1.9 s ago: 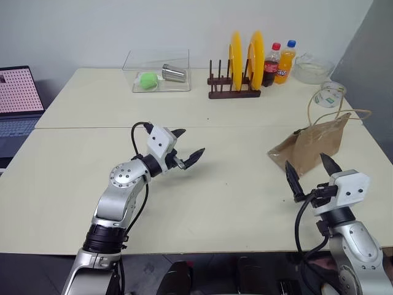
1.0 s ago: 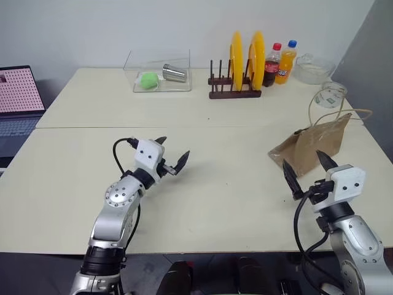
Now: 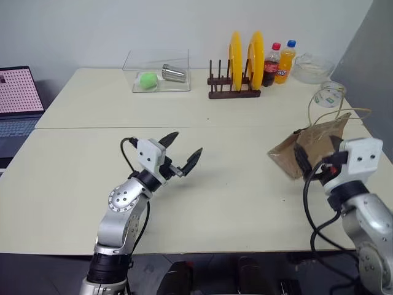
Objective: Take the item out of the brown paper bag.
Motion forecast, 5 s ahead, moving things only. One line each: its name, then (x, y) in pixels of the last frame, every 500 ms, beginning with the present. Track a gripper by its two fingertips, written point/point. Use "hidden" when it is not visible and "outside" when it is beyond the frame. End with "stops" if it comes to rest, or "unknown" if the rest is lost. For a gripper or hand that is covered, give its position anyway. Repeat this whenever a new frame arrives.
brown paper bag: (311, 146) (311, 146) (311, 146) (311, 146) (305, 144) (288, 144) (279, 157) stops
left gripper: (179, 132)/(203, 147) (200, 130)/(220, 150) (207, 127)/(226, 148) (211, 119)/(229, 141) (211, 116)/(229, 140) (208, 125)/(223, 149) (211, 128)/(225, 152) (214, 128)/(227, 154) (215, 129)/(228, 154) (217, 129)/(229, 154) (219, 130)/(231, 155)
right gripper: (295, 143)/(330, 135) (305, 117)/(342, 116) (303, 102)/(338, 101) (302, 93)/(325, 92) (304, 91)/(308, 89) (281, 90)/(284, 88) (276, 120)/(279, 118) (266, 120)/(292, 116) (269, 123)/(298, 118) (273, 125)/(303, 121) (275, 105)/(306, 107)

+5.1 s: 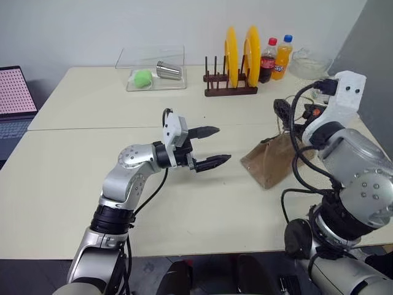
brown paper bag: (279, 157) (279, 157) (280, 154) (272, 146) (258, 138) (247, 130) (217, 127) (217, 112) (196, 119) (198, 117) (197, 128)
left gripper: (220, 130)/(232, 155) (221, 129)/(232, 155) (221, 129)/(232, 155) (206, 135)/(216, 160) (191, 147)/(201, 170) (191, 157)/(200, 181) (190, 159)/(198, 183) (167, 144)/(183, 163) (152, 134)/(177, 152) (153, 138)/(180, 155) (156, 137)/(183, 155)
right gripper: (276, 100)/(307, 104) (278, 86)/(305, 94) (289, 88)/(292, 86) (264, 91)/(266, 88) (238, 96)/(240, 93) (232, 87)/(233, 84) (209, 76)/(211, 72) (199, 67)/(201, 63) (187, 66)/(189, 63) (179, 73)/(181, 69) (181, 85)/(182, 82)

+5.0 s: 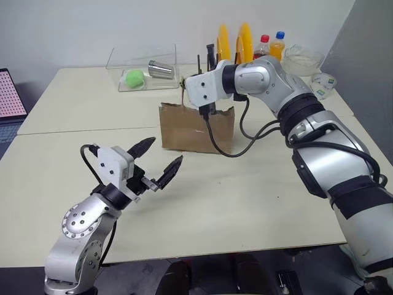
brown paper bag: (197, 128) (198, 128) (198, 128) (198, 128) (204, 128) (204, 128) (204, 128) (204, 128) (204, 129) (202, 133) (200, 138)
left gripper: (156, 137)/(183, 155) (159, 137)/(186, 156) (164, 136)/(190, 155) (170, 136)/(195, 156) (176, 119)/(201, 136) (175, 118)/(193, 130) (175, 100)/(177, 102) (180, 72)/(183, 75) (181, 85)/(184, 88) (182, 107)/(184, 110) (182, 128)/(184, 131)
right gripper: (181, 85)/(182, 82) (177, 90)/(180, 85) (204, 109)/(196, 74) (222, 109)/(220, 75) (235, 133)/(257, 100) (246, 144)/(278, 123) (246, 147)/(279, 127) (239, 149)/(271, 127) (234, 156)/(262, 132) (236, 165)/(263, 139) (239, 175)/(263, 147)

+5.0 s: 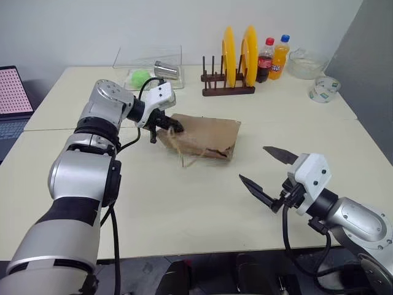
brown paper bag: (200, 138) (195, 161) (191, 165) (195, 162) (195, 162) (195, 162) (195, 162) (197, 160) (201, 152) (203, 148) (203, 145)
left gripper: (182, 128)/(184, 131) (182, 127)/(183, 130) (177, 141)/(174, 168) (165, 161)/(157, 187) (172, 170)/(165, 197) (177, 180)/(166, 206) (187, 176)/(178, 201) (196, 175)/(192, 185) (207, 156)/(206, 160) (212, 145)/(212, 149) (216, 137)/(216, 140)
right gripper: (239, 175)/(263, 147) (233, 178)/(255, 150) (228, 187)/(248, 157) (225, 205)/(241, 173) (224, 213)/(239, 181) (226, 218)/(240, 185) (227, 220)/(242, 188) (223, 227)/(234, 191) (214, 227)/(222, 189) (198, 211)/(206, 175) (190, 191)/(198, 169)

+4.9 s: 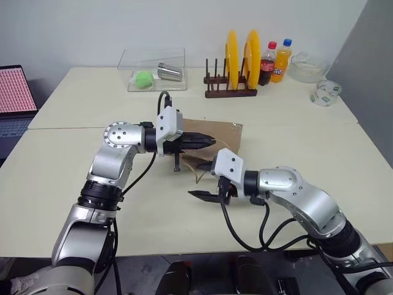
brown paper bag: (203, 145) (203, 144) (205, 146) (206, 145) (206, 140) (207, 145) (209, 152) (210, 156) (208, 156) (212, 157) (224, 159)
white bottle with blue label: hidden hidden hidden (203, 149) (203, 147) (203, 150) (208, 156) (211, 160) (209, 161) (208, 150) (210, 120)
left gripper: (216, 139)/(216, 142) (217, 130)/(217, 133) (216, 106)/(216, 110) (214, 76)/(214, 80) (218, 79)/(218, 82) (223, 86)/(223, 89) (226, 87)/(226, 91) (222, 86)/(222, 90) (219, 86)/(219, 90) stops
right gripper: (188, 192)/(196, 167) (201, 186)/(205, 179) (213, 193)/(216, 191) (220, 200)/(221, 196) (218, 197)/(219, 185) (221, 177)/(229, 157) (213, 172)/(223, 149) (203, 174)/(213, 152) (199, 171)/(209, 152) (199, 162)/(210, 142) (201, 140)/(217, 114)

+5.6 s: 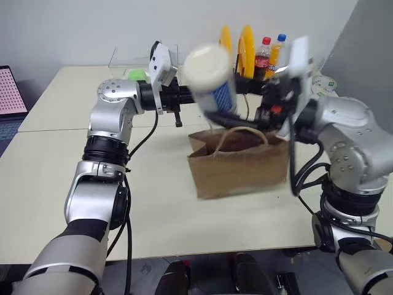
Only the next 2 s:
brown paper bag: (238, 162) (201, 158) stops
white bottle with blue label: (212, 85) (323, 90) (299, 157) (301, 155) (301, 154)
left gripper: (219, 90)/(219, 93) (213, 85)/(213, 88) (213, 87)/(213, 90) (212, 90)/(212, 93) (210, 92)/(210, 95)
right gripper: (204, 114)/(226, 80) (308, 106)/(335, 85) (297, 167)/(308, 147) (285, 173)/(303, 145) (254, 173)/(278, 146)

